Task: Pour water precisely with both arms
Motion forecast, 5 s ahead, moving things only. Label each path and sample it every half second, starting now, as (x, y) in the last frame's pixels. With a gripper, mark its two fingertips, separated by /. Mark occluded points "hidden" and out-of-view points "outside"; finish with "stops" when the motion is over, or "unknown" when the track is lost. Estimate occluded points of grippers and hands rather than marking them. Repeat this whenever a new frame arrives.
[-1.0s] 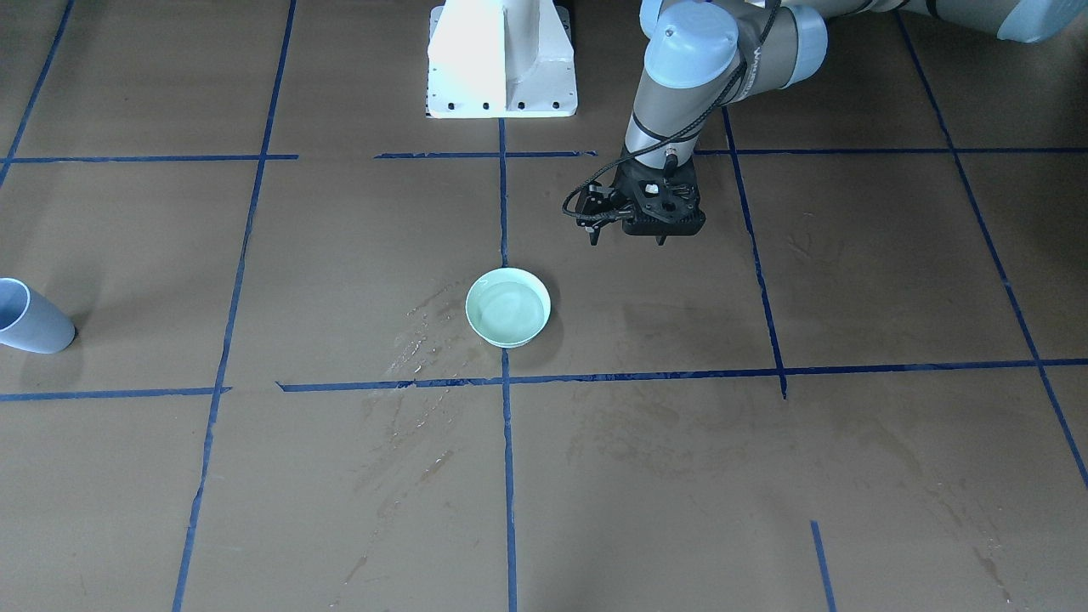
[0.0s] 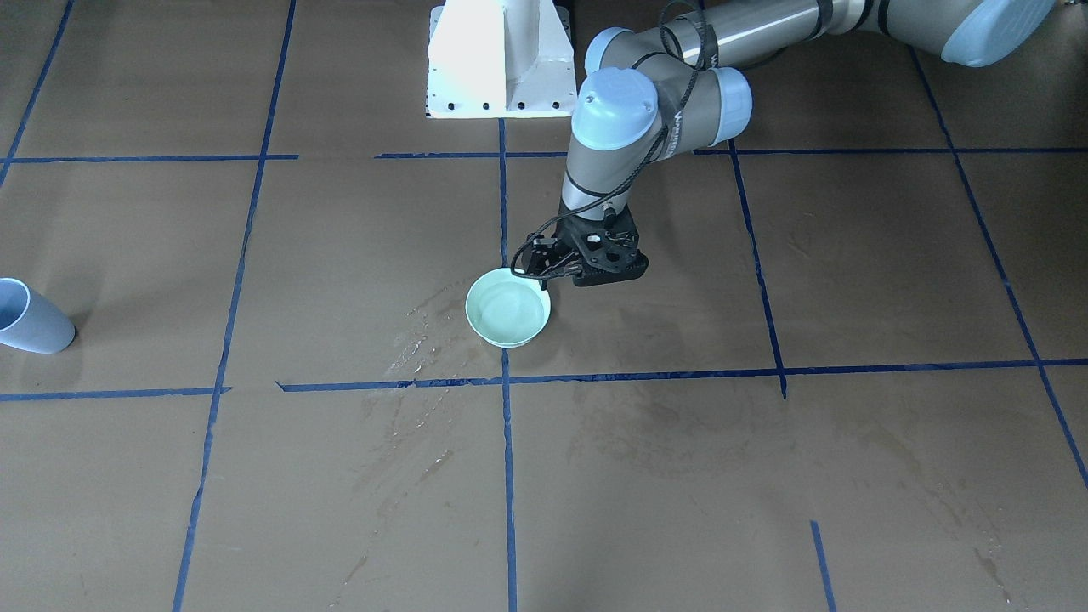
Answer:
pale green bowl: (508, 308) (508, 308) (508, 308) (508, 310) (508, 312) (557, 307) (664, 296) (788, 283) (880, 274) stops
robot's left gripper: (603, 277)/(545, 285) (576, 294)/(520, 308) (567, 298)/(521, 311) (545, 305)/(538, 307) (542, 306)/(540, 306) (582, 299)/(581, 300) (707, 311)/(706, 311) (865, 293)/(864, 293) (914, 281)/(913, 281) (922, 282)/(920, 282) (927, 283)/(913, 280)

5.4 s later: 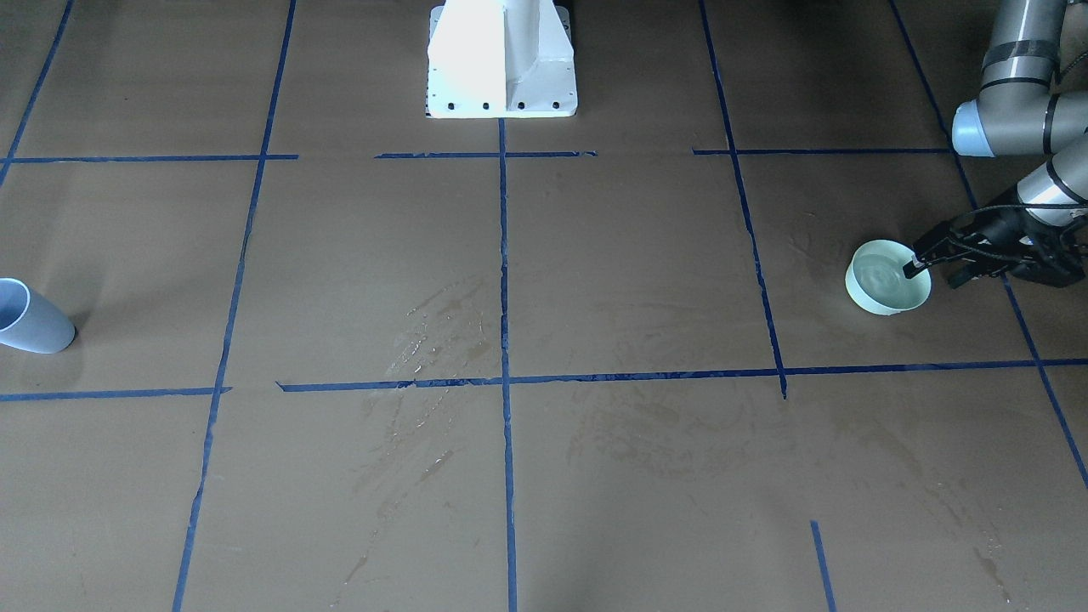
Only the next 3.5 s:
robot's left gripper: (943, 284)/(908, 276) (1004, 289)/(952, 277) outside/(1060, 252) outside outside outside outside outside

